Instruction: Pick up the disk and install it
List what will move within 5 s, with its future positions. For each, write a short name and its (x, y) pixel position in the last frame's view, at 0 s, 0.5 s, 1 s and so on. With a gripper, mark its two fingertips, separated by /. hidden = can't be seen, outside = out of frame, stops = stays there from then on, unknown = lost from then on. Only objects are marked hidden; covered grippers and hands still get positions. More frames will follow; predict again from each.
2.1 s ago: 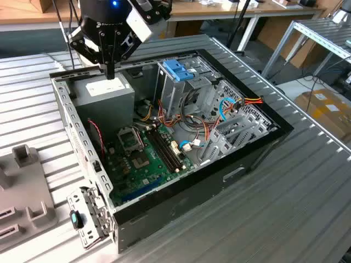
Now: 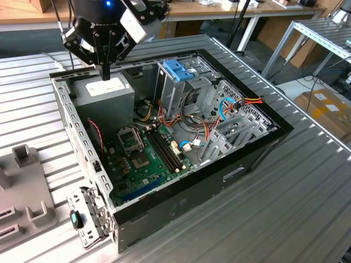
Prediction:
gripper: (107, 80)/(107, 80) (104, 81)/(104, 81) (101, 82)/(101, 82) (98, 83)/(98, 83) (94, 83)/(94, 83) (93, 84)/(92, 84) (93, 84)/(92, 84) (92, 84)/(92, 84) (88, 85)/(87, 85) (81, 86)/(81, 86) (75, 88)/(74, 88)

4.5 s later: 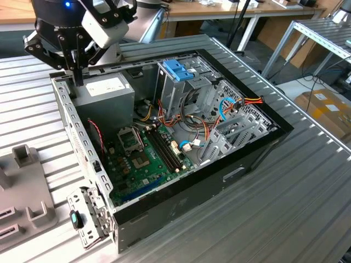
gripper: (81, 86)/(81, 86) (75, 88)/(74, 88) (74, 88)/(73, 88) (74, 88)/(73, 88) (72, 88)/(72, 88) (69, 89)/(69, 89) (66, 90)/(66, 90) (61, 91)/(61, 91) (52, 93)/(52, 93) (43, 95)/(43, 95) (42, 95)/(42, 95)

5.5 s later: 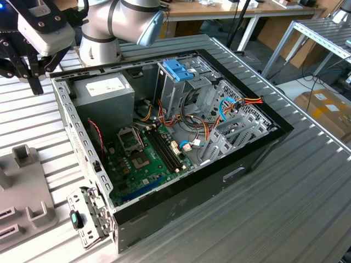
gripper: (41, 95)/(41, 95) (39, 96)/(39, 96) (38, 96)/(37, 96) (38, 96)/(37, 96) (37, 96)/(37, 96) (35, 97)/(34, 97) (34, 97)/(34, 97) (33, 97)/(33, 97) (31, 98)/(31, 98) (27, 99)/(26, 99) (18, 101)/(18, 101)

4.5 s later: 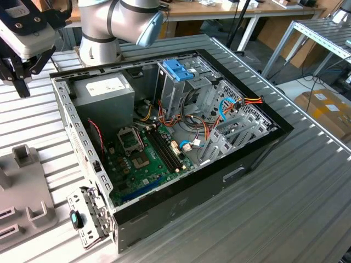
gripper: (27, 99)/(26, 99) (18, 101)/(18, 101) (16, 101)/(15, 101) (15, 101)/(14, 101) (15, 101)/(14, 101) (7, 103)/(6, 103) outside outside outside stops

